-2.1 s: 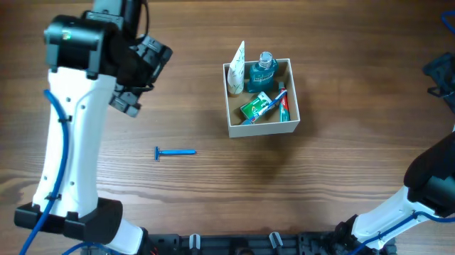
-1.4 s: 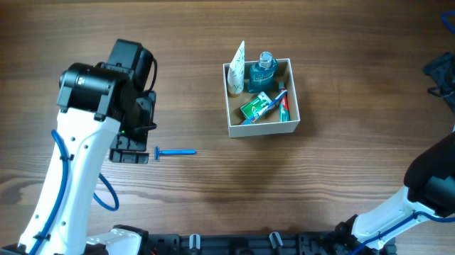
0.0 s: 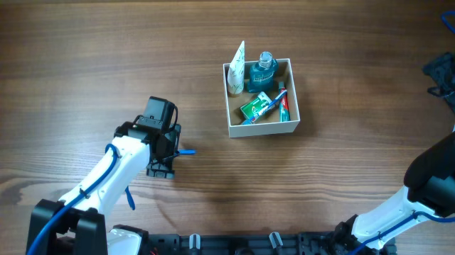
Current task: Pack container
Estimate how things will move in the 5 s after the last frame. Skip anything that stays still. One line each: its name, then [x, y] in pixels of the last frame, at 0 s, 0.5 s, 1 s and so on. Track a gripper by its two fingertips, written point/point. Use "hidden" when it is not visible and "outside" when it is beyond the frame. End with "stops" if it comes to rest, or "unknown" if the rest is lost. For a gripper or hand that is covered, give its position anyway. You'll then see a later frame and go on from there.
robot's left gripper: [169, 170]/[174, 138] [169, 173]/[174, 142] [170, 172]/[172, 142] [170, 170]/[170, 142] [171, 176]/[171, 147] [169, 172]/[171, 143] [166, 171]/[169, 143] [169, 164]/[173, 136] [171, 172]/[175, 145] [172, 169]/[176, 142] [171, 168]/[175, 141]

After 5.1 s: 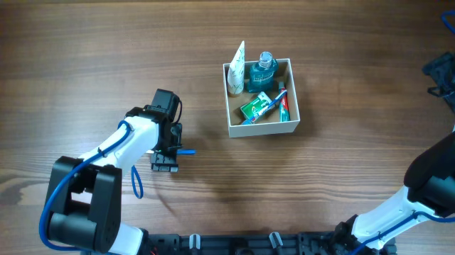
blue disposable razor: [175, 152] [175, 152] [175, 150] [176, 136] [185, 47] hidden hidden [264, 104] [263, 112] [262, 120] [262, 120]
robot's left gripper: [172, 169]/[175, 141] [173, 165]/[177, 140] [177, 153]/[177, 148] [176, 147]/[176, 147] [181, 38]/[181, 38] [251, 1]/[251, 1] [259, 23]/[260, 23] [267, 56]/[270, 58] [262, 47]/[284, 76] [253, 34]/[279, 66] [193, 56]/[232, 85]

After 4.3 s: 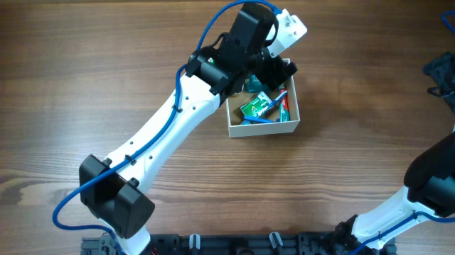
robot's left gripper: [267, 33]/[292, 65] [209, 43]/[245, 74] [192, 58]/[231, 86] [192, 62]/[232, 89] [133, 55]/[179, 57] [100, 73]/[144, 66] [99, 120]/[138, 113] [97, 136]/[135, 129] [102, 138]/[138, 131] [105, 136]/[140, 129] [102, 140]/[136, 131]

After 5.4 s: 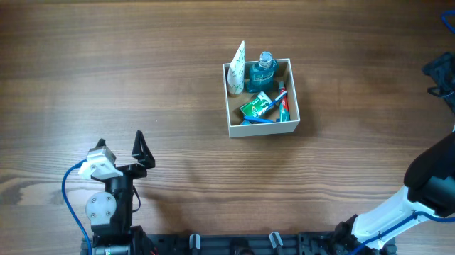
robot's right gripper: [436, 75]/outside [436, 75]/outside [436, 75]/outside [436, 75]/outside [436, 74]/outside outside [431, 25]/outside [395, 97]/[406, 125] [364, 104]/[410, 110] [346, 114]/[392, 113] [338, 124]/[384, 121]

